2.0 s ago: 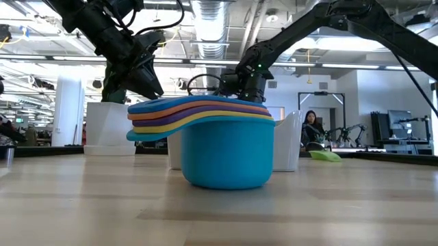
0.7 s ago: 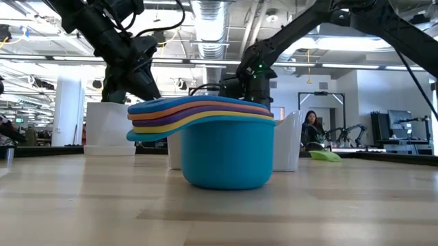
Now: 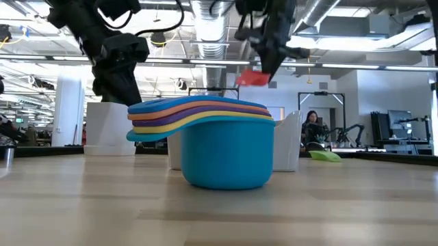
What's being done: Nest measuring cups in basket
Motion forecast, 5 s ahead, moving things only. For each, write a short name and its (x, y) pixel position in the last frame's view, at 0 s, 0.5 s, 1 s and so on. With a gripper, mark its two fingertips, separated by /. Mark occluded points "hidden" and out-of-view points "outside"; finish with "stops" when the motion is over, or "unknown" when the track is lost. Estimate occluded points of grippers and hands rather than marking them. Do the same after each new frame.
red measuring cup: (253, 78) (244, 39) (222, 10) (212, 45) (218, 62) (221, 79) (214, 103) (212, 109) stops
robot's left gripper: (137, 108)/(140, 104) (143, 83)/(147, 75) (123, 68)/(125, 58) (107, 83)/(106, 75) (106, 84)/(104, 77) (106, 84)/(105, 76) (107, 84)/(106, 76) (105, 84)/(104, 76) (98, 83)/(92, 76) (91, 96)/(84, 92) (131, 102)/(131, 100)
robot's right gripper: (264, 84)/(265, 84) (267, 41)/(268, 41) (245, 27)/(246, 29) (247, 69)/(249, 70) (258, 87)/(260, 88) (256, 97)/(259, 98) (252, 94)/(267, 99) (248, 84)/(274, 94) (281, 46)/(296, 52) (311, 78)/(321, 80) (328, 121)/(337, 121)

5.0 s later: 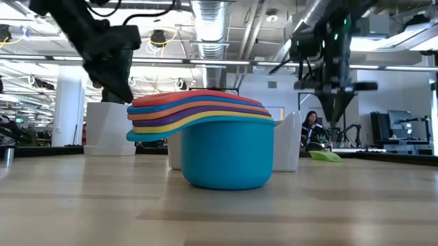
green measuring cup: (325, 156) (325, 156) (322, 150) (318, 144) (307, 128) (296, 99) (283, 79) (240, 58) (221, 51) stops
robot's left gripper: (131, 102)/(131, 100) (139, 99)/(144, 97) (139, 98)/(144, 97) (138, 100)/(143, 98) (138, 100)/(143, 98) (115, 107)/(116, 105) (107, 98)/(106, 95) (116, 93)/(116, 90) stops
robot's right gripper: (328, 121)/(337, 121) (327, 148)/(334, 148) (323, 157)/(329, 158) (324, 156)/(325, 156) (305, 128)/(305, 128) (300, 103)/(300, 103) (300, 94)/(302, 95) (270, 81)/(271, 82) (255, 77)/(258, 78) (248, 82)/(251, 83) (248, 82)/(255, 85)

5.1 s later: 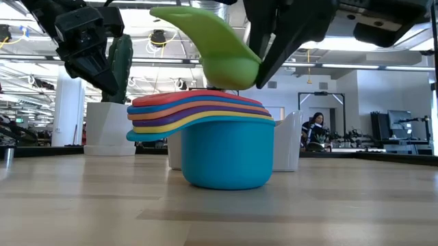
green measuring cup: (220, 53) (212, 87) (209, 101) (209, 101) (209, 101) (209, 101) (209, 101) (209, 101) (208, 97) (205, 93) (205, 97)
robot's left gripper: (117, 92)/(118, 89) (117, 92)/(118, 89) (115, 93)/(116, 89) (111, 75)/(110, 67) (100, 31)/(95, 18) (107, 26)/(105, 13) (105, 37)/(105, 21) (105, 70)/(105, 54) (112, 85)/(113, 71) (109, 88)/(110, 73) (109, 89)/(109, 75)
robot's right gripper: (250, 81)/(259, 85) (243, 82)/(267, 91) (255, 73)/(295, 86) (275, 2)/(313, 38) (283, 27)/(317, 51) (293, 52)/(324, 80) (247, 85)/(298, 145) (233, 90)/(279, 146) (233, 92)/(274, 143) (215, 112)/(258, 162) (224, 120)/(262, 157)

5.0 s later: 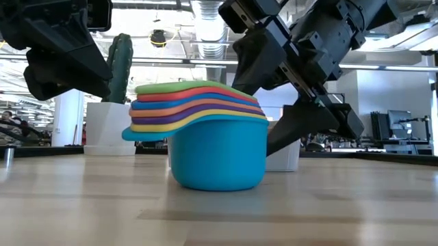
red measuring cup: (207, 107) (218, 78) (248, 80) (255, 36) (261, 9) (266, 30) (257, 51) (246, 70) (238, 77) (237, 106) (243, 118)
green measuring cup: (205, 97) (218, 68) (251, 71) hidden (270, 10) (267, 25) (259, 47) (248, 67) (240, 74) (239, 103) (245, 115)
stack of measuring cups with teal base: (208, 140) (206, 123) (229, 126) (241, 76) (254, 40) (258, 48) (249, 63) (239, 79) (229, 85) (229, 115) (235, 130)
white plastic basket: (233, 143) (233, 143) (233, 143) (233, 143) (233, 143) (233, 143) (233, 143) (233, 143) (233, 143) (233, 143) (243, 143)
robot's left gripper: (109, 89)/(109, 75) (109, 89)/(110, 75) (110, 89)/(110, 75) (112, 94)/(113, 82) (119, 72)/(120, 58) (123, 41)/(125, 30) (123, 51)/(125, 43) (131, 51)/(134, 45) (135, 63)/(141, 59) (138, 59)/(144, 54) (138, 59)/(144, 54)
robot's right gripper: (224, 120)/(262, 157) (234, 128)/(253, 148) (237, 131)/(252, 146) (256, 81)/(267, 94) (252, 36)/(258, 48) (246, 41)/(247, 50) (237, 45)/(235, 52) (226, 62)/(223, 67) (220, 70)/(215, 72) (220, 99)/(214, 101) (226, 115)/(220, 118)

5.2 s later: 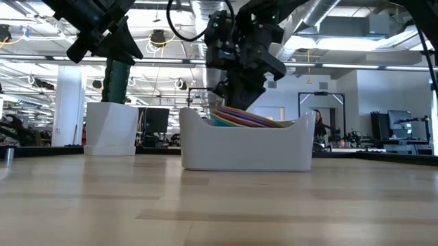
red measuring cup: (245, 122) (240, 128) stops
robot's left gripper: (138, 60)/(144, 55) (138, 60)/(144, 55) (136, 47)/(141, 42) (157, 22)/(158, 18) (162, 14)/(162, 14) (136, 43)/(136, 43) (127, 55)/(127, 55) (120, 61)/(120, 61) (121, 62)/(121, 62) (120, 72)/(120, 72) (119, 77)/(119, 77)
robot's right gripper: (231, 119)/(225, 121) (234, 117)/(226, 123) (228, 62)/(227, 75) outside/(235, 7) outside outside (363, 6)/(362, 6) (354, 35)/(354, 35) (352, 39)/(352, 39) (353, 51)/(353, 52) (354, 53)/(349, 56)

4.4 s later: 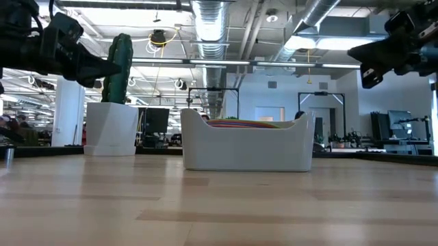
robot's right gripper: (351, 49)/(351, 49) (354, 52)/(350, 55) (354, 56)/(349, 60) stops

